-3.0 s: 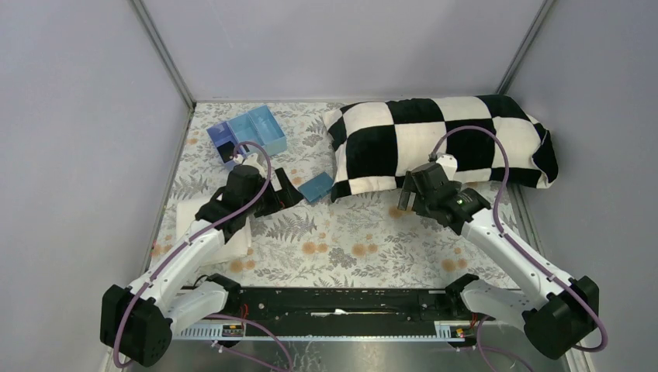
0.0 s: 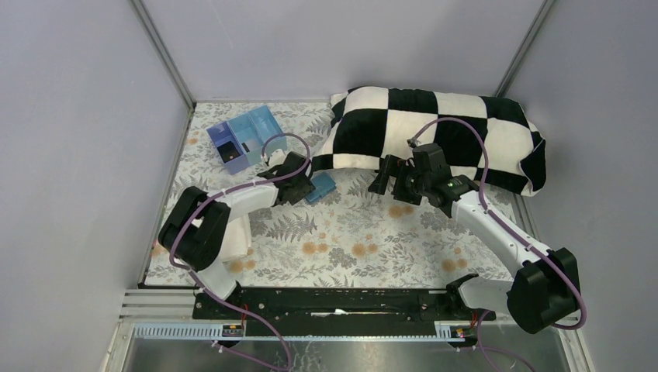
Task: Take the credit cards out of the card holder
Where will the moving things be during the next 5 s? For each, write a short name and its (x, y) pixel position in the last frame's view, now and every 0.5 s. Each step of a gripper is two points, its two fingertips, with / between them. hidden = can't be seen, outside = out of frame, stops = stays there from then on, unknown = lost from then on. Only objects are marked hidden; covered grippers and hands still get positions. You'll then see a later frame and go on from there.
blue card holder: (319, 187) (319, 187) (299, 206) (275, 219) (312, 218) (319, 214) (319, 214) (323, 216) (327, 218) stops
robot's left gripper: (301, 195)/(310, 188) (306, 190)/(306, 190) (291, 193)/(291, 193) (268, 207)/(268, 207) (322, 202)/(340, 203) (303, 197)/(326, 193) (286, 202)/(309, 199) (313, 218)/(333, 217) (301, 213)/(319, 206) (289, 222)/(307, 213) (290, 225)/(307, 215)
robot's right gripper: (369, 189)/(393, 195) (370, 191)/(395, 197) (371, 194)/(396, 199) (376, 203)/(402, 208) (383, 201)/(410, 207) (368, 211)/(394, 212) (343, 215)/(371, 216) (352, 216)/(381, 218) (335, 223)/(362, 219) (332, 227)/(348, 220) (327, 216)/(342, 210)

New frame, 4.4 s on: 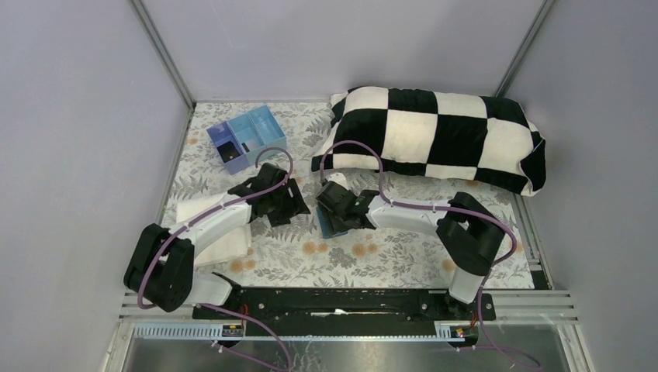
robot's left gripper: (291, 220)/(308, 211) (289, 224)/(307, 215) (291, 225)/(308, 216) (294, 226)/(312, 218) (306, 223)/(323, 216) (310, 218)/(328, 213) (309, 210)/(327, 207) (304, 209)/(323, 206) (301, 207)/(320, 203) (312, 212)/(328, 208) (314, 218)/(330, 214)
robot's right gripper: (331, 227)/(348, 220) (328, 218)/(343, 211) (328, 214)/(339, 209) (334, 210)/(334, 210) (337, 212)/(337, 212) (353, 220)/(353, 220) (343, 206)/(343, 206) (345, 208)/(345, 208) (346, 205)/(346, 205) (375, 227)/(375, 227) (375, 222)/(390, 224)

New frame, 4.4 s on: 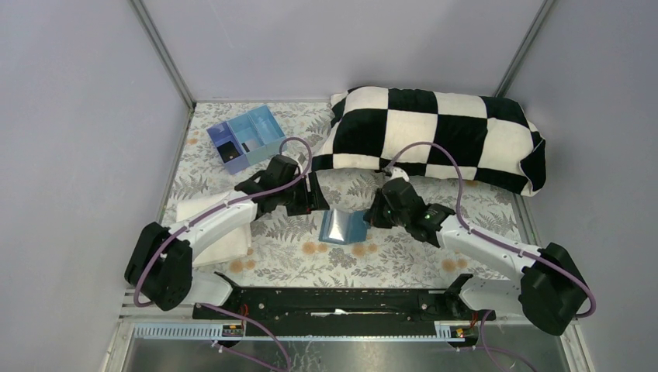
robot's left gripper: (311, 211)/(328, 206) (313, 218)/(330, 214) (318, 218)/(333, 214) (326, 216)/(340, 213) (331, 217)/(346, 214) (327, 214)/(345, 211) (328, 213)/(345, 209) (333, 217)/(348, 213) (341, 218)/(355, 214) (354, 227)/(366, 222) (349, 218)/(364, 215)
robot's right gripper: (365, 217)/(365, 217) (383, 234)/(397, 235) (359, 215)/(373, 216) (363, 227)/(376, 228) (369, 228)/(383, 229) (362, 211)/(378, 211) (346, 222)/(360, 222) (355, 235)/(368, 235) (356, 233)/(369, 234) (366, 229)/(380, 231) (370, 226)/(385, 229)

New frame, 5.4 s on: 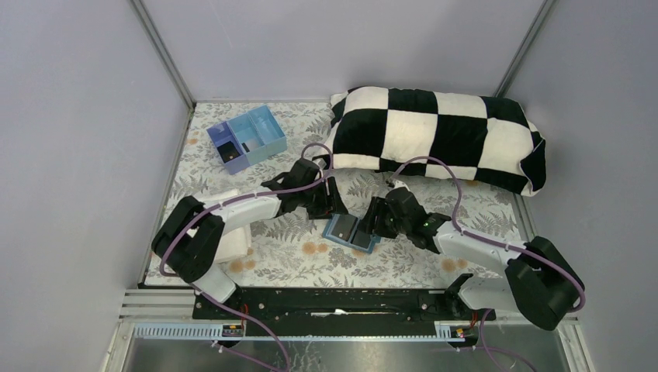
blue card holder: (351, 232) (351, 232) (355, 233) (357, 233) (358, 232) (359, 231) (360, 232) stops
first black credit card: (343, 228) (344, 228) (348, 229) (350, 229) (350, 228) (351, 228) (353, 228) (356, 229) (364, 230) (372, 233) (374, 235)
second black credit card: (363, 236) (363, 236) (367, 236) (370, 236) (370, 235) (371, 234) (373, 234) stops
robot's left gripper: (333, 216)/(347, 212) (335, 221)/(346, 218) (337, 224)/(342, 223) (340, 226)/(341, 226) (339, 228)/(345, 227) (342, 228)/(343, 227) (344, 227)/(344, 227) (346, 228)/(346, 228) (346, 228)/(346, 228) (340, 230)/(340, 230) (340, 220)/(346, 220)
robot's right gripper: (358, 226)/(371, 228) (361, 232)/(371, 234) (356, 219)/(366, 221) (360, 227)/(365, 230) (358, 228)/(361, 230) (359, 227)/(361, 229) (361, 228)/(361, 228) (366, 229)/(366, 229) (373, 231)/(373, 231) (378, 231)/(378, 231) (381, 233)/(381, 233)

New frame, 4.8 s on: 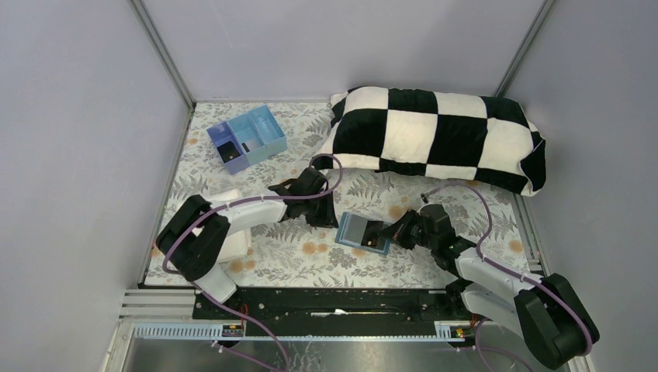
first black credit card: (374, 234) (373, 235) (370, 236) (370, 236) (370, 225) (361, 215) (355, 206) (348, 201) (293, 161) (243, 141) (229, 146)
robot's left gripper: (333, 226)/(338, 225) (359, 226)/(365, 226) (360, 235)/(363, 234) (362, 234)/(365, 234) (358, 229)/(363, 228) (344, 212)/(353, 209) (351, 210)/(354, 208) (350, 204)/(350, 204) (287, 159)/(287, 159) (239, 142)/(239, 142) (229, 143)/(229, 143)
robot's right gripper: (380, 232)/(380, 232) (381, 234)/(381, 234) (378, 235)/(378, 235) (373, 235)/(375, 237) (380, 222)/(380, 222) (365, 215)/(365, 215) (359, 207)/(359, 207) (355, 204)/(362, 212) (364, 180)/(383, 185) (365, 189)/(387, 194) (364, 188)/(386, 193)

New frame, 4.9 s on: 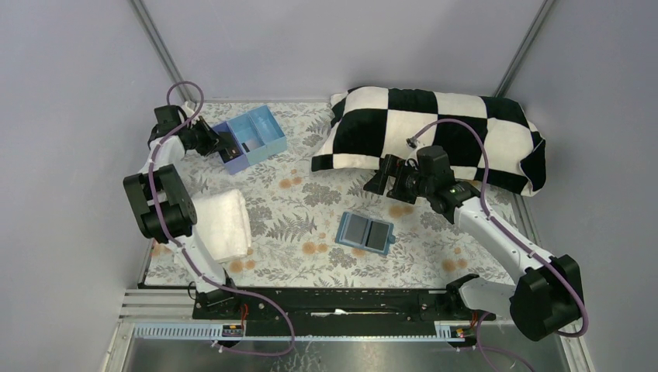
second black credit card: (377, 236) (377, 236) (377, 236) (377, 236) (377, 236) (377, 236) (375, 236) (371, 234) (366, 233) (360, 232) (356, 231)
robot's left gripper: (229, 143)/(229, 143) (228, 144)/(229, 143) (217, 141)/(222, 137) (281, 144)/(287, 143) (355, 213)/(361, 213) (369, 226)/(374, 226) (366, 231)/(371, 231) (365, 230)/(367, 230) (363, 231)/(363, 231) (355, 230)/(355, 230) (348, 231)/(348, 231)
robot's right gripper: (364, 187)/(386, 193) (363, 188)/(386, 194) (363, 188)/(385, 194) (374, 206)/(391, 212) (379, 230)/(388, 235) (379, 232)/(386, 236) (378, 233)/(385, 237) (375, 232)/(381, 236) (375, 232)/(380, 236) (375, 232)/(380, 236) (371, 223)/(377, 226)

